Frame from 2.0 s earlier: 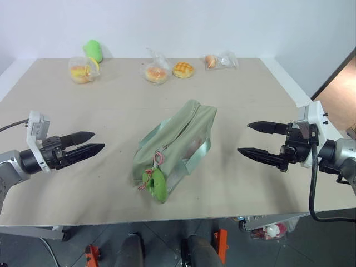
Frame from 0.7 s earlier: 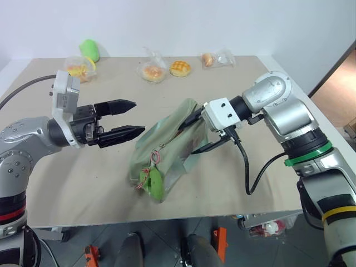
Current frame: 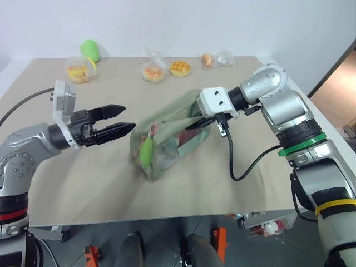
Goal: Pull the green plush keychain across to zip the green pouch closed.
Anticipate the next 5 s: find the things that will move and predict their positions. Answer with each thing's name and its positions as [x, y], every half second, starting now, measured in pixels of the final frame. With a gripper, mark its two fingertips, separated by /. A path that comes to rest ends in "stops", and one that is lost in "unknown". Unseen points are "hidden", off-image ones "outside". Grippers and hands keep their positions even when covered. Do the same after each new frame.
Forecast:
green zippered pouch: [171, 132] [191, 105] [178, 121] [173, 121] [168, 121] [165, 121] [164, 120] [164, 120] [165, 122] stops
green plush keychain: [146, 150] [142, 95] [131, 116] [124, 117] [117, 118] [114, 118] [113, 117] [113, 117] [112, 115] [113, 116] [113, 109]
left gripper: [126, 108]/[136, 125] [126, 113]/[137, 128] [100, 121]/[112, 141] [98, 118]/[109, 136] [95, 114]/[107, 130] [94, 114]/[106, 129] [96, 115]/[108, 129] [96, 116]/[108, 130] [111, 113]/[123, 125] [110, 115]/[121, 126] [110, 108]/[115, 115]
right gripper: [186, 115]/[185, 129] [196, 91]/[194, 103] [183, 109]/[180, 119] [196, 102]/[194, 114] [209, 96]/[208, 109] [216, 104]/[215, 116] [210, 106]/[208, 114] [206, 108]/[204, 113] [208, 113]/[205, 119] stops

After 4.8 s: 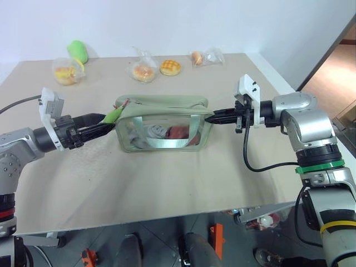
green plush keychain: [112, 116] [114, 99] [136, 92] [154, 90] [157, 91] [157, 97] [158, 100] [158, 101] [159, 103] stops
left gripper: [109, 116]/[116, 125] [111, 95]/[115, 99] [135, 89]/[138, 92] [156, 90]/[160, 96] [145, 92]/[151, 103] [117, 109]/[123, 118] [113, 115]/[119, 124] [120, 117]/[125, 122] [123, 119]/[126, 122] [125, 119]/[128, 122] [126, 120]/[130, 122]
right gripper: [207, 115]/[204, 120] [207, 115]/[204, 120] [206, 115]/[203, 120] [205, 116]/[202, 121] [205, 116]/[201, 121] [204, 116]/[200, 121] [203, 116]/[200, 121] [204, 116]/[201, 121] [193, 108]/[191, 117] [175, 94]/[173, 108] [162, 91]/[160, 108]

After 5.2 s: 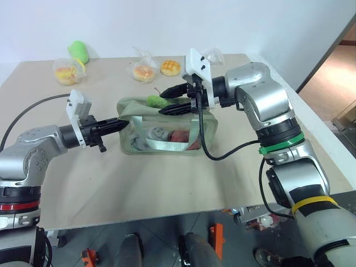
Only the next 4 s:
green plush keychain: [161, 102] [159, 98] [172, 98] [226, 97] [243, 110] [223, 140] [221, 142] [220, 143] [216, 144]
left gripper: [126, 120]/[130, 122] [126, 119]/[130, 122] [127, 119]/[130, 122] [128, 121]/[131, 123] [128, 122]/[132, 125] [127, 122]/[131, 125] [126, 120]/[132, 126] [124, 117]/[133, 126] [118, 117]/[131, 130]
right gripper: [160, 96]/[158, 112] [161, 96]/[158, 103] [174, 96]/[171, 102] [231, 97]/[228, 102] [246, 108]/[245, 113] [224, 141]/[222, 146] [229, 132]/[227, 142] [239, 123]/[237, 134] [249, 117]/[246, 130]

